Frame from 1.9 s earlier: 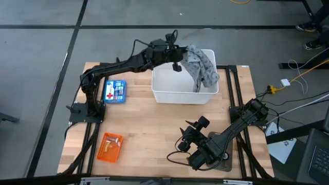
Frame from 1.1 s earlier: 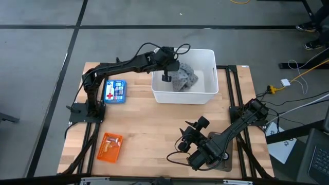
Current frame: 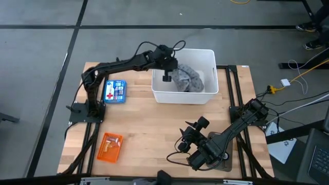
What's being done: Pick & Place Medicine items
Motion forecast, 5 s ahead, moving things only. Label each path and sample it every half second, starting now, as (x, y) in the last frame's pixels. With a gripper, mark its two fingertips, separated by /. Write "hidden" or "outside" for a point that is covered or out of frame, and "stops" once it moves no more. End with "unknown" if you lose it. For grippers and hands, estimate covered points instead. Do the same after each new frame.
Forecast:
gray patterned cloth: (187, 79) (183, 79) (180, 78) (178, 77) (175, 77) stops
robot's left gripper: (176, 61)/(176, 61) (164, 64)/(164, 67) (164, 60)/(164, 67) (167, 49)/(168, 56) (162, 61)/(162, 61) (166, 62)/(166, 62) (165, 71)/(165, 72) (144, 97)/(144, 98) (138, 125)/(138, 125) (122, 118)/(122, 118) (120, 123)/(120, 123)
robot's right gripper: (181, 128)/(185, 122) (180, 128)/(185, 122) (180, 128)/(185, 122) (180, 128)/(185, 122) (180, 128)/(185, 122) (179, 127)/(184, 121) (179, 126)/(184, 120) (180, 130)/(183, 123) (175, 160)/(176, 151) outside/(178, 184) (202, 159)/(200, 149)

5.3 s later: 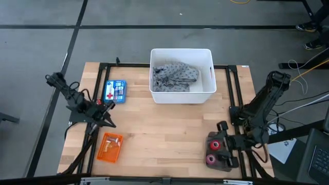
robot's left gripper: (117, 127)/(117, 127) (114, 132)/(114, 132) (115, 129)/(115, 129) (119, 124)/(119, 124) (123, 123)/(123, 123) (123, 122)/(123, 122) (122, 115)/(122, 116) (126, 101)/(126, 101) (126, 86)/(126, 86) (123, 78)/(123, 78) (123, 79)/(123, 79)
robot's right gripper: (209, 152)/(207, 142) (214, 151)/(211, 142) (222, 140)/(218, 131) (231, 139)/(227, 131) (228, 141)/(223, 133) (218, 138)/(214, 130) (214, 132)/(210, 125) (207, 114)/(207, 107) (209, 98)/(213, 92) stops

